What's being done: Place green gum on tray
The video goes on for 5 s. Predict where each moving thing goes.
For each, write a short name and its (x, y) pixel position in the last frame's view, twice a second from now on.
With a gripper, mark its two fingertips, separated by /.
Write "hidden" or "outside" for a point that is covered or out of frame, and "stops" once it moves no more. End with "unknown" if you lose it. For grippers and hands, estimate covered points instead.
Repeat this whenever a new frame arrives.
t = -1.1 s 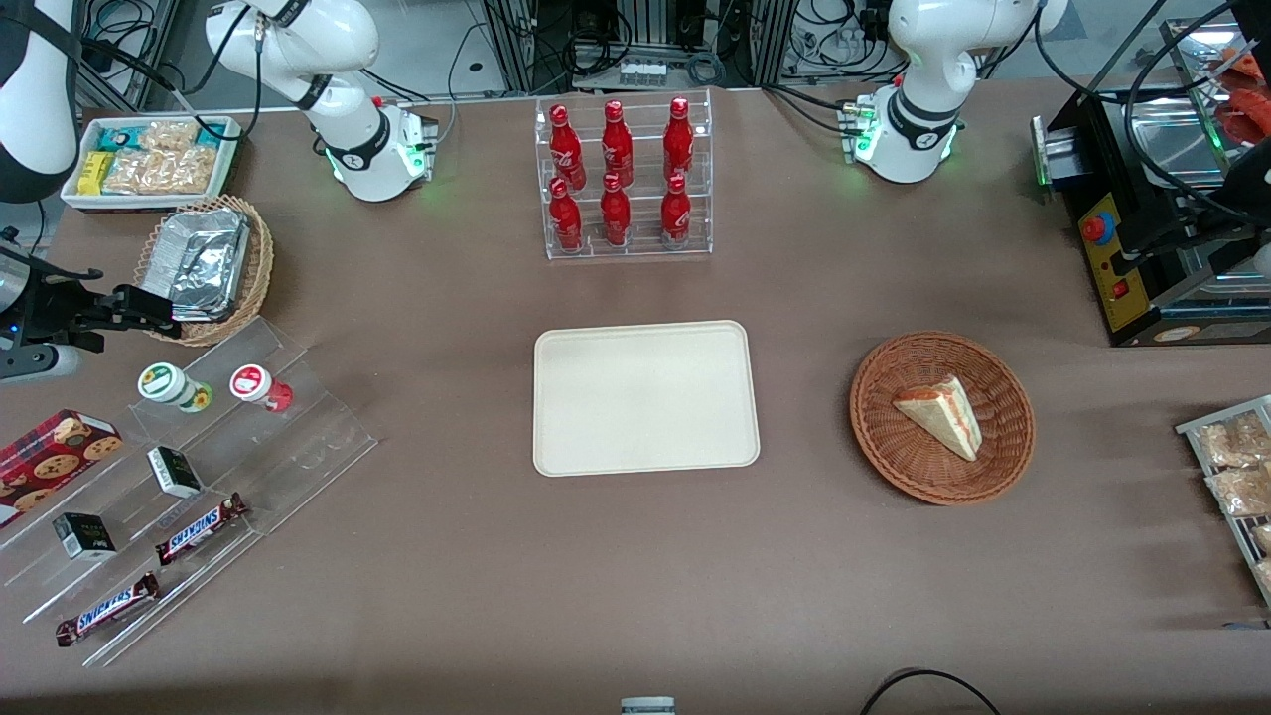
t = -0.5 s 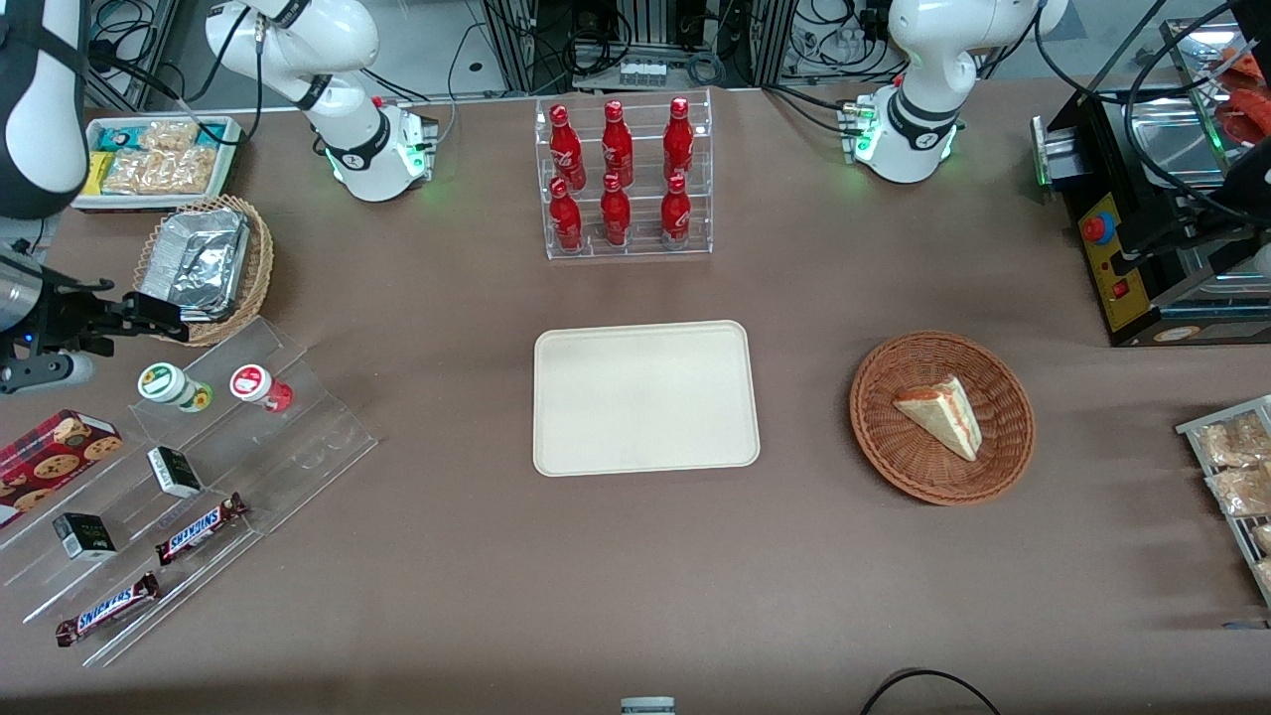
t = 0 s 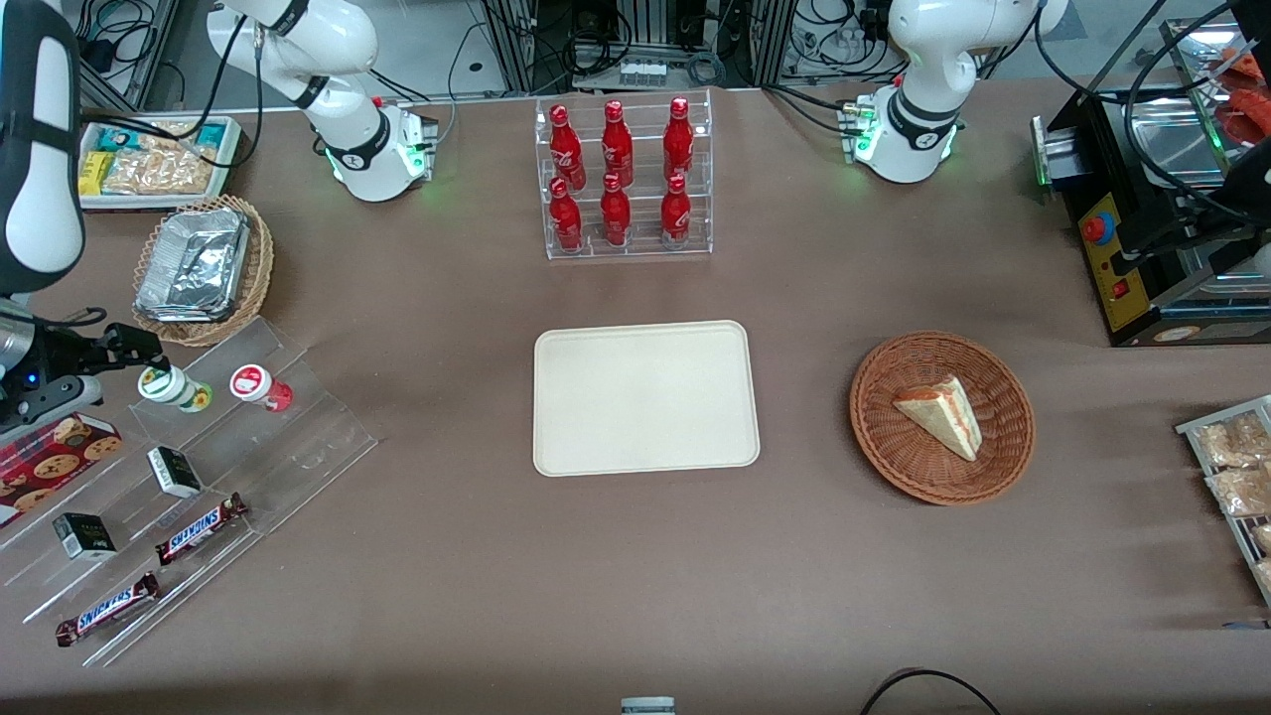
green gum bottle with white lid: (173, 387) (173, 387) (173, 387) (173, 387) (173, 388) (206, 390) (327, 384) (466, 377) (556, 377) hidden hidden
black robot gripper: (161, 346)/(163, 365) (165, 351)/(156, 376) (175, 353)/(151, 383) (180, 356)/(153, 390) (178, 367)/(157, 397) (210, 371)/(193, 402) (335, 365)/(323, 399) (479, 361)/(470, 393) (580, 365)/(574, 395) (631, 374)/(625, 400) (636, 383)/(630, 409)

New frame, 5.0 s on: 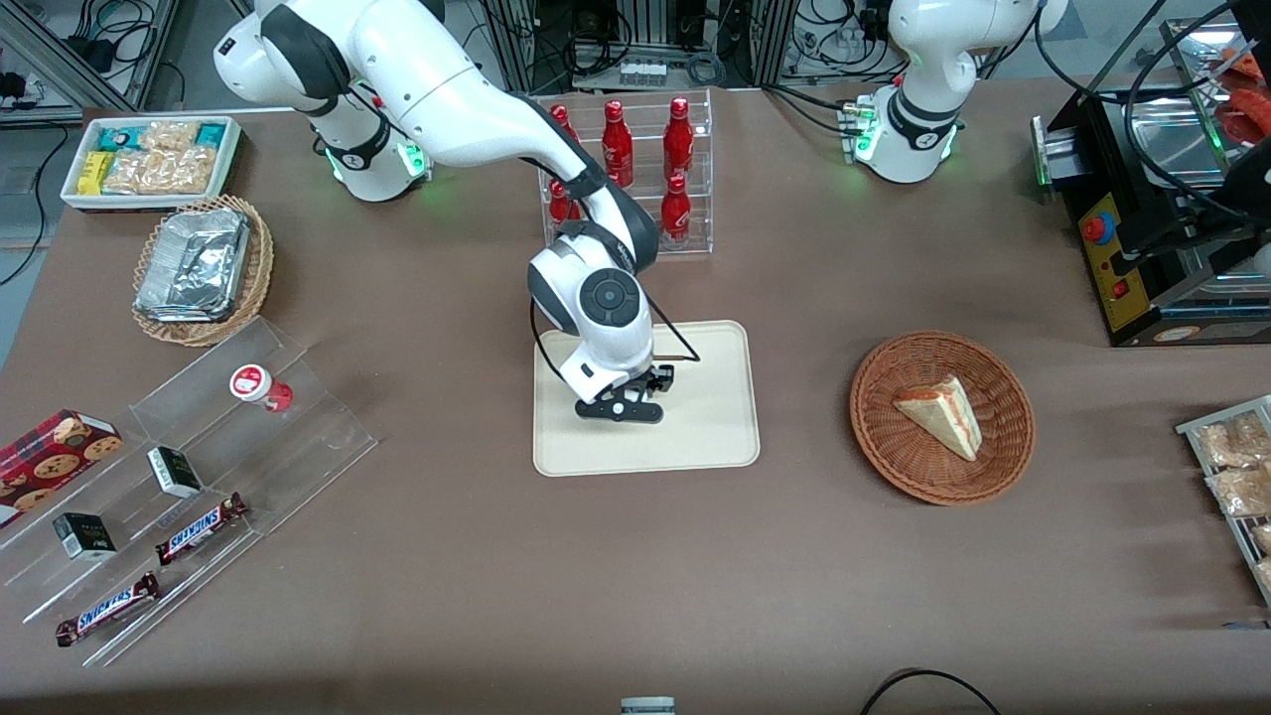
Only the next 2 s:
black robot gripper: (635, 383)/(630, 409) (637, 380)/(633, 415) (554, 376)/(551, 407) (466, 372)/(464, 398) (379, 368)/(377, 390)

